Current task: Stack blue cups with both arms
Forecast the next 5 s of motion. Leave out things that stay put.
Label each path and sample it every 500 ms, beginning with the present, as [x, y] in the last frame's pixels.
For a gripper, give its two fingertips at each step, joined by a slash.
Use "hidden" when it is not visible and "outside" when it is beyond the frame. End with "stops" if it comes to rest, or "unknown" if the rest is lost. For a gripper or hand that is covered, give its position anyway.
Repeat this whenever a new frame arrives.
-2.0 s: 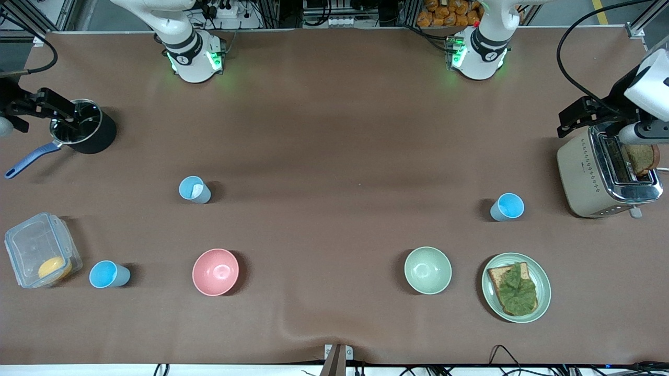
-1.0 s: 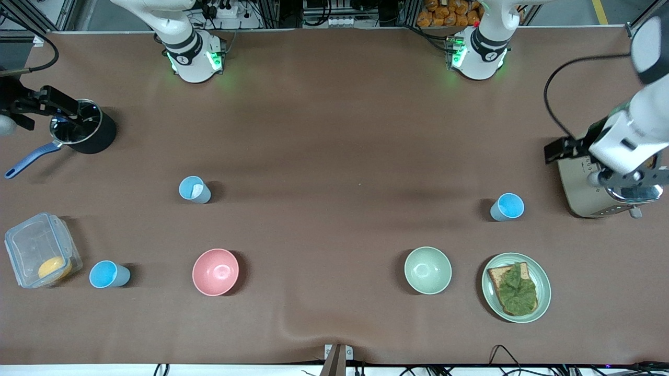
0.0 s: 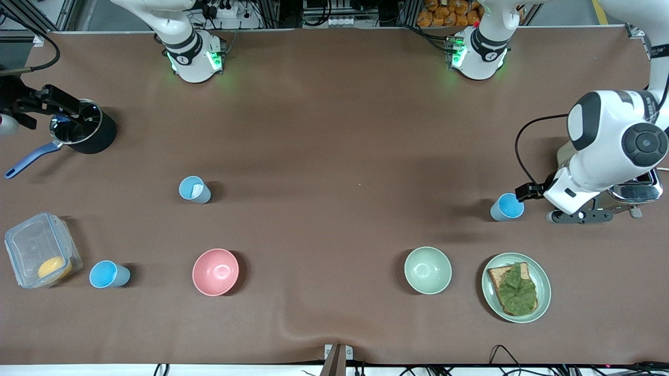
robot's left gripper: [521, 200]/[554, 199] [516, 205]/[547, 203] [509, 207]/[538, 205] [506, 209]/[534, 207] [510, 209]/[526, 208] [517, 211]/[518, 211] [512, 213]/[513, 213] [519, 212]/[519, 212] [519, 213]/[519, 213] [522, 208]/[523, 208] [511, 207]/[512, 207]

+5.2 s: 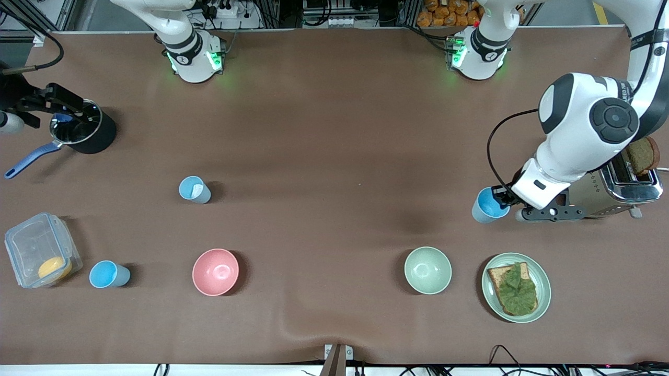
bright blue cup: [490, 205] [470, 204] [453, 204] [445, 203] [425, 202] [409, 203] [404, 206] [407, 208] [413, 209] [425, 207] [436, 206]
pale blue cup: [194, 190] [194, 190] [194, 190] [194, 190] [194, 190] [194, 190] [194, 190] [196, 190] [213, 187] [248, 181] [308, 167]
robot's left gripper: [503, 206]/[504, 206] [481, 204]/[482, 204] [464, 204]/[465, 204] [457, 203]/[458, 203] [435, 202]/[436, 202] [421, 204]/[421, 204] [414, 205]/[415, 205] [417, 208]/[418, 208] [424, 210]/[425, 209] [436, 204]/[437, 204] [447, 204]/[447, 204]
robot's right gripper: [41, 123]/[85, 119] [42, 125]/[85, 121] [79, 154]/[117, 149] [127, 172]/[160, 166] [152, 177]/[181, 171] [157, 191]/[185, 186] [161, 195]/[188, 190] [178, 194]/[188, 191] [197, 191]/[198, 190] [238, 183]/[238, 183] [298, 167]/[299, 167]

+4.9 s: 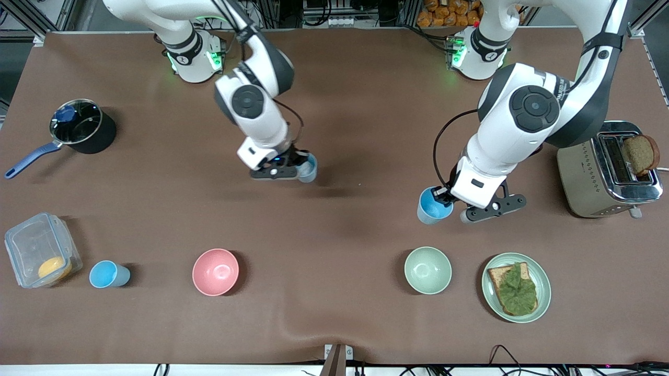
bright blue cup: [435, 206] [442, 209] [444, 210] [423, 201] [396, 188] [350, 165] [337, 161] [334, 164] [333, 168] stops
pale blue cup: [303, 167] [328, 170] [335, 174] stops
robot's left gripper: [446, 204]/[446, 204] [455, 207]/[456, 207] [455, 208]/[455, 207] [452, 207]/[453, 206] [412, 187]/[413, 186] [362, 160]/[363, 160] [345, 156]/[346, 156] [345, 158]/[346, 158] [343, 164]/[346, 163] [349, 186]/[375, 179] [457, 172]/[496, 166]
robot's right gripper: [292, 168]/[293, 168] [321, 170]/[322, 170] [320, 174]/[331, 176] [294, 175]/[323, 179] [223, 173]/[258, 174] [150, 150]/[187, 147] [107, 154]/[143, 149] [107, 154]/[144, 149] [106, 155]/[142, 150] [102, 158]/[139, 154] [71, 155]/[111, 152]

